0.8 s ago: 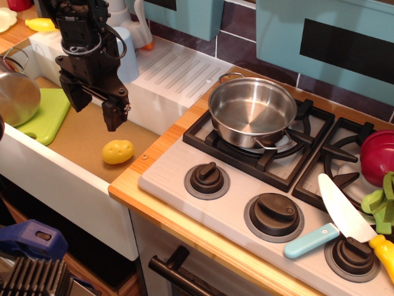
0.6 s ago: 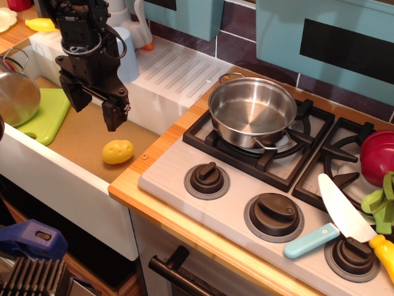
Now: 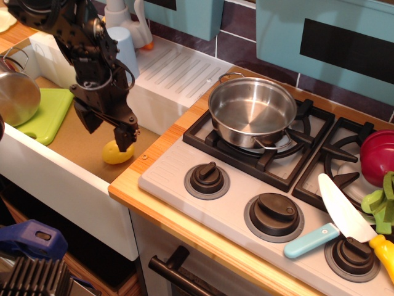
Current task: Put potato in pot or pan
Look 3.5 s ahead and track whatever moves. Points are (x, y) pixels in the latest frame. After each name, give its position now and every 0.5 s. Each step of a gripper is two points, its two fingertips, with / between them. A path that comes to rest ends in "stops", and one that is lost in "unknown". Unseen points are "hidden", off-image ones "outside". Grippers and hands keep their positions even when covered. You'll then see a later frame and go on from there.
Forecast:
yellow toy potato: (118, 152) (118, 152) (118, 152) (121, 148) (122, 124) (121, 97) (163, 77) (205, 62)
black robot gripper: (92, 133)/(123, 151) (99, 146)/(129, 163) (100, 156)/(127, 169) (103, 159)/(124, 170) (103, 136)/(124, 149) (101, 107)/(123, 122) (142, 85)/(167, 103) (183, 69)/(211, 89)

